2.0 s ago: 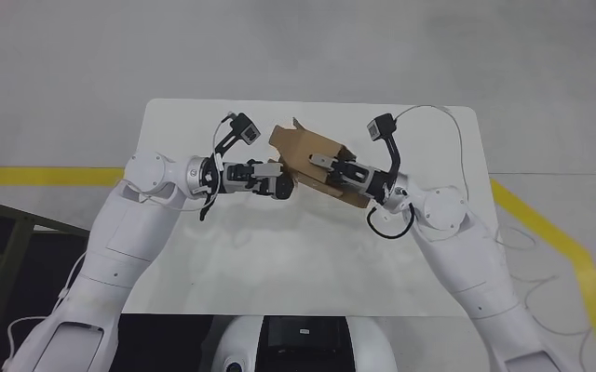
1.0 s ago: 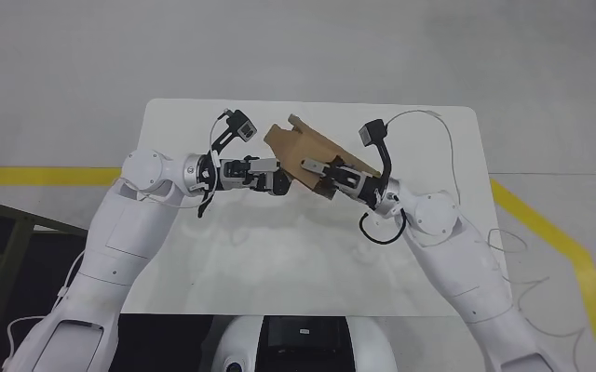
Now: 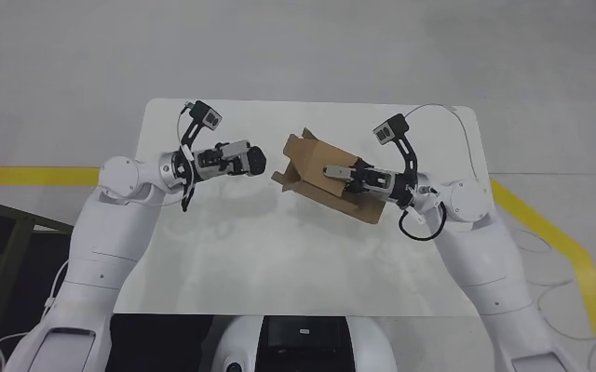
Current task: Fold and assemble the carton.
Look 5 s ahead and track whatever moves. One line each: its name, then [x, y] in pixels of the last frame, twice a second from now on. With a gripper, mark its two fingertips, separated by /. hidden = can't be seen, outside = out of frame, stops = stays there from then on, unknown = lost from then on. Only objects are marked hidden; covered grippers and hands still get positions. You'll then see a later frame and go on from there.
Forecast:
brown cardboard carton: [327, 177] [329, 178] [330, 179] [330, 179] [330, 179] [330, 179] [330, 179] [326, 184] [322, 189] [319, 194] [320, 194]
robot's left gripper: [265, 160]/[247, 145] [265, 156]/[248, 148] [259, 143]/[257, 177] [246, 132]/[252, 185] [259, 148]/[272, 207] [256, 150]/[267, 213] [269, 171]/[277, 233] [280, 177]/[284, 243] [289, 177]/[288, 245] stops
robot's right gripper: [324, 170]/[324, 170] [327, 171]/[327, 171] [327, 171]/[327, 171] [327, 171]/[327, 171] [327, 171]/[327, 171] [327, 171]/[327, 171] [326, 172]/[326, 172] [321, 180]/[321, 180] [315, 186]/[315, 186] [309, 195]/[309, 195] [309, 193]/[309, 193]

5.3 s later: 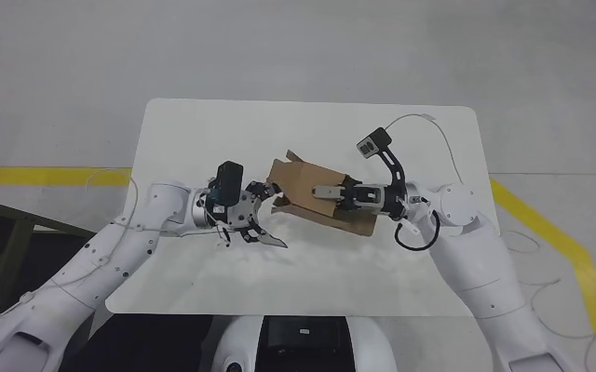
brown cardboard carton: [320, 194] [320, 197] [321, 199] [321, 202] [319, 204] stops
robot's left gripper: [290, 178]/[285, 248] [295, 181]/[288, 253] [294, 180]/[286, 251] [297, 195]/[290, 241] [291, 186]/[282, 242] [294, 190]/[287, 235] [291, 189]/[285, 228] [290, 188]/[285, 222] [290, 189]/[286, 220] [289, 193]/[286, 214] [293, 197]/[291, 211]
robot's right gripper: [313, 191]/[312, 191] [311, 194]/[311, 194] [311, 196]/[311, 196] [312, 197]/[311, 197] [310, 201]/[310, 201] [310, 203]/[310, 204] stops

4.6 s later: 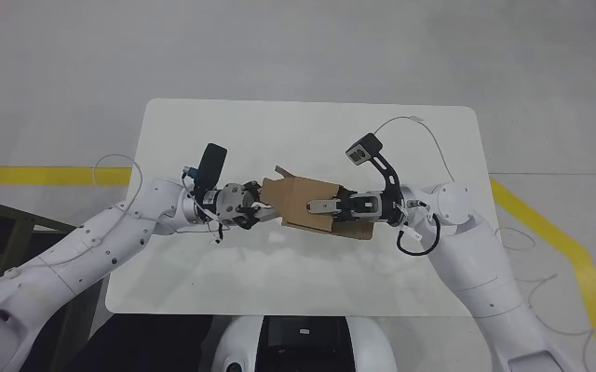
brown cardboard carton: [315, 206] [315, 206] [316, 206] [313, 212] [305, 217] [309, 209] [309, 206] [314, 203] [311, 209] [304, 217] [303, 220]
robot's left gripper: [289, 193]/[287, 212] [293, 197]/[291, 210] [286, 189]/[284, 204] [253, 155]/[254, 169] [276, 157]/[277, 170] [288, 172]/[288, 187] [287, 175]/[287, 192] [267, 157]/[269, 188] [257, 138]/[261, 195] [267, 141]/[271, 198] [276, 148]/[279, 208]
robot's right gripper: [307, 207]/[307, 207] [308, 207]/[308, 207] [309, 206]/[308, 206] [308, 212]/[308, 212] [295, 224]/[295, 224] [304, 207]/[303, 207] [303, 207]/[302, 207] [309, 201]/[309, 201] [302, 214]/[302, 214] [298, 217]/[298, 218] [295, 223]/[295, 223]

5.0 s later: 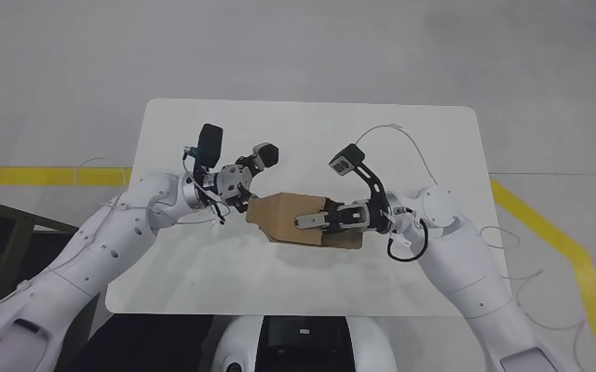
brown cardboard carton: [303, 220] [300, 222] [303, 218] [306, 214] stops
robot's left gripper: [276, 148]/[279, 208] [278, 145]/[280, 206] [277, 144]/[280, 206] [254, 137]/[261, 203] [266, 147]/[271, 215] [278, 147]/[283, 216] [262, 140]/[271, 207] [227, 127]/[243, 192] [254, 134]/[270, 193] [254, 136]/[270, 191] [258, 141]/[271, 195]
robot's right gripper: [295, 223]/[295, 223] [293, 225]/[292, 225] [293, 224]/[293, 224] [303, 210]/[303, 210] [303, 209]/[302, 209] [301, 211]/[300, 211] [303, 208]/[302, 208] [299, 208]/[299, 208] [296, 210]/[296, 210] stops

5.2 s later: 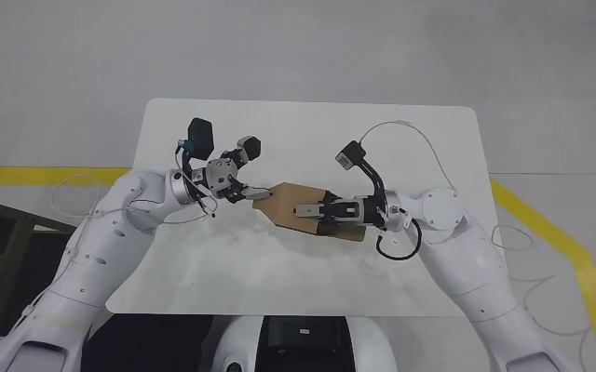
robot's left gripper: [259, 141]/[271, 195] [265, 147]/[275, 200] [271, 149]/[281, 204] [274, 149]/[283, 206] [254, 148]/[267, 201] [264, 178]/[272, 236] [262, 183]/[268, 240] [268, 190]/[272, 247] [277, 187]/[284, 242] [290, 183]/[298, 237] [291, 182]/[300, 234]
robot's right gripper: [294, 211]/[294, 211] [295, 210]/[295, 210] [293, 214]/[293, 214] [292, 215]/[292, 215] [302, 214]/[302, 214] [297, 226]/[297, 226] [292, 217]/[292, 218] [299, 201]/[302, 216] [318, 196]/[317, 207] [329, 210]/[334, 217] [325, 233]/[333, 244]

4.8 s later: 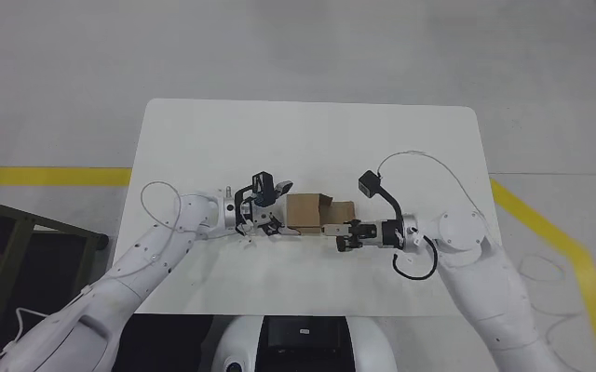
robot's right gripper: [324, 230]/[332, 238] [320, 227]/[329, 239] [308, 220]/[317, 223] [306, 224]/[311, 227] [310, 209]/[316, 217] [303, 206]/[309, 216] [304, 201]/[308, 212] [331, 192]/[336, 201] [318, 201]/[321, 205] [314, 198]/[316, 207] [304, 209]/[306, 217]

